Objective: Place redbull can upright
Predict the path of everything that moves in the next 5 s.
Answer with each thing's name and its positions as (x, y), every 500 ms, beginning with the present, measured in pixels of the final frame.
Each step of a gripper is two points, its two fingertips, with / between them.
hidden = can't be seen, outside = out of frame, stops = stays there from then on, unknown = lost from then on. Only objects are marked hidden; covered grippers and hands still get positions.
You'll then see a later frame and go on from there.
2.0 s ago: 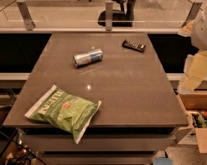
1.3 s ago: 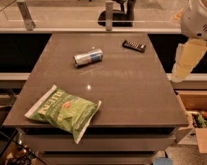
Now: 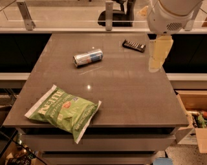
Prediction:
robot gripper with yellow fingers: (154, 71)/(138, 14) (152, 66)/(134, 11) (146, 55)/(123, 6) (138, 53)/(113, 8) (131, 53)/(105, 12) (125, 53)/(99, 16) (119, 52)/(94, 19) (116, 53)/(92, 22) (113, 57)/(89, 28) (110, 60)/(86, 34) (108, 64)/(84, 39)

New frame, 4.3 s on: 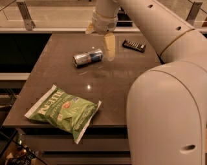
robot gripper with yellow fingers: (111, 59)/(86, 32) (108, 63)/(85, 38) (105, 65)/(82, 42) (102, 66)/(80, 44) (99, 66)/(80, 44) (99, 67)/(83, 43) (98, 68)/(85, 44) (97, 69)/(85, 44) (96, 70)/(83, 45) (94, 69)/(83, 48) (92, 67)/(84, 51)

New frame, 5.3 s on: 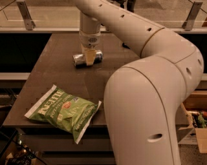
silver and blue Red Bull can: (88, 58) (87, 58) (87, 58) (89, 58) (94, 58) (98, 54) (99, 49) (97, 49) (96, 49) (93, 52) (93, 51)
robot gripper with yellow fingers: (90, 64)/(86, 53) (89, 64)/(86, 53) (89, 64)/(86, 53) (91, 65)/(87, 53) (95, 65)/(91, 53) (99, 61)/(95, 49) (100, 56)/(94, 44) (98, 56)/(93, 44) (97, 57)/(92, 44) (94, 59)/(90, 47) (93, 58)/(90, 47)

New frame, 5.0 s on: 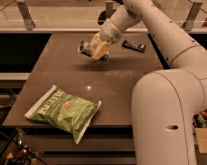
silver and blue Red Bull can: (93, 51) (94, 50) (95, 49) (95, 47) (94, 46) (92, 44) (91, 41) stops
robot gripper with yellow fingers: (93, 58)/(90, 47) (93, 57)/(90, 46) (94, 55)/(92, 44) (94, 54)/(92, 42) (92, 53)/(91, 41) (90, 52)/(89, 39) (89, 48)/(88, 36) stops

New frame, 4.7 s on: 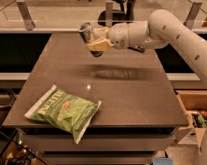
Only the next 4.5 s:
silver and blue Red Bull can: (91, 40) (91, 41) (91, 43) (90, 45) (90, 47) (90, 49) (90, 49) (89, 49) (90, 49) (92, 49)
robot gripper with yellow fingers: (88, 47)/(88, 35) (88, 48)/(89, 36) (88, 49)/(89, 38) (87, 51)/(88, 41) (87, 53)/(88, 43) (87, 54)/(88, 44) (86, 54)/(87, 44) (85, 54)/(86, 44) (85, 59)/(87, 40) (85, 64)/(89, 36)

